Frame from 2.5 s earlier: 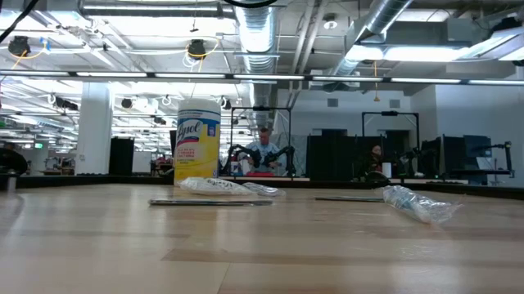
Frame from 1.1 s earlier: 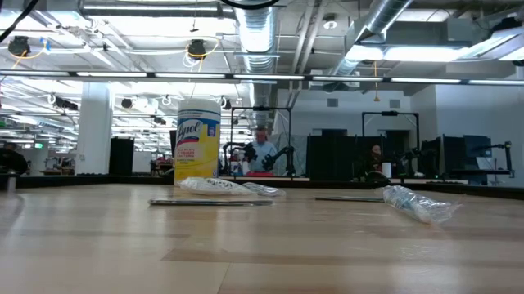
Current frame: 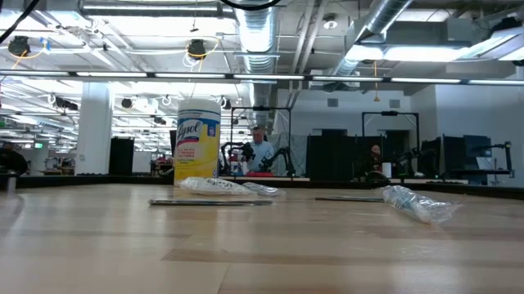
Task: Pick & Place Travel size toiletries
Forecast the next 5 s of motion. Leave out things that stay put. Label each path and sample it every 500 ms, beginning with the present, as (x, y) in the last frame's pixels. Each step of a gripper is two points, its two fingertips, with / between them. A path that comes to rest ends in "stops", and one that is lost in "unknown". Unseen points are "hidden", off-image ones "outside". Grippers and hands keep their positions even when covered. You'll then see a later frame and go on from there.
robot's left gripper: outside outside outside outside outside outside outside outside (324, 35)/outside (299, 73)/(310, 41) (275, 107)/(274, 107)
robot's right gripper: outside outside outside outside outside outside outside outside (373, 23)/(373, 23) (353, 24)/(353, 24) (337, 32)/(337, 32)

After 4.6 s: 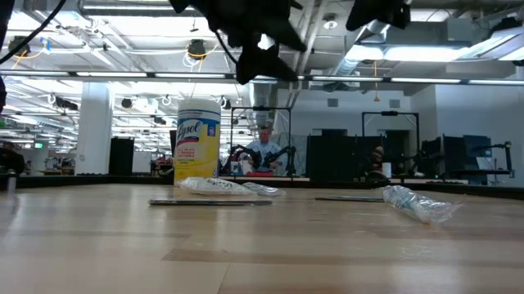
small clear plastic toiletry packet: (263, 189) (263, 189) (263, 189) (263, 189) (263, 189) (260, 189) (262, 172) (276, 93) hidden hidden hidden
robot's left gripper: (296, 80)/(304, 53) (273, 117)/(270, 117) (258, 174)/(246, 181) (266, 175)/(255, 184) (264, 190)/(256, 197) (261, 194)/(260, 195) (267, 174)/(267, 174) (289, 99)/(290, 97) (286, 10)/(287, 6) outside outside
robot's right gripper: (350, 29)/(350, 29) (337, 14)/(337, 14) outside outside outside outside outside outside outside outside outside

